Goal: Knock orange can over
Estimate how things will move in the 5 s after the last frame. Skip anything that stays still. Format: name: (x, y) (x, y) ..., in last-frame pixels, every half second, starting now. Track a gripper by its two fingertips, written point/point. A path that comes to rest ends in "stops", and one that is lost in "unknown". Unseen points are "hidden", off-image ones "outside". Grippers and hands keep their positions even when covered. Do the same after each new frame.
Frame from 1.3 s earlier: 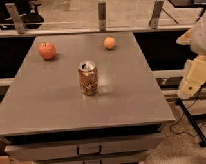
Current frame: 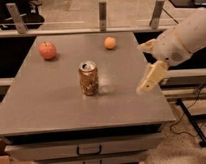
orange soda can: (89, 78) (89, 78) (89, 78) (88, 78) (85, 78) (83, 77) (85, 78) stops
robot gripper: (139, 92)/(138, 48) (123, 90)/(124, 51) (108, 88)/(111, 53) (93, 84)/(100, 54) (80, 72)/(95, 48) (69, 63)/(91, 45) (63, 60)/(88, 45) (65, 56)/(91, 43) (78, 63)/(100, 44) (90, 76)/(105, 51) (91, 85)/(104, 56)

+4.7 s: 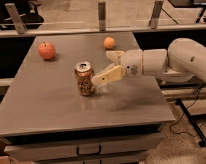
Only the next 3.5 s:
orange soda can: (85, 79) (85, 79) (85, 79) (75, 75) (61, 72) stops
robot gripper: (93, 80)/(107, 53) (89, 88)/(102, 57) (81, 86)/(95, 55) (67, 74)/(83, 47) (56, 62)/(76, 38) (81, 66)/(96, 40) (118, 62)/(135, 33) (144, 57)/(163, 26)

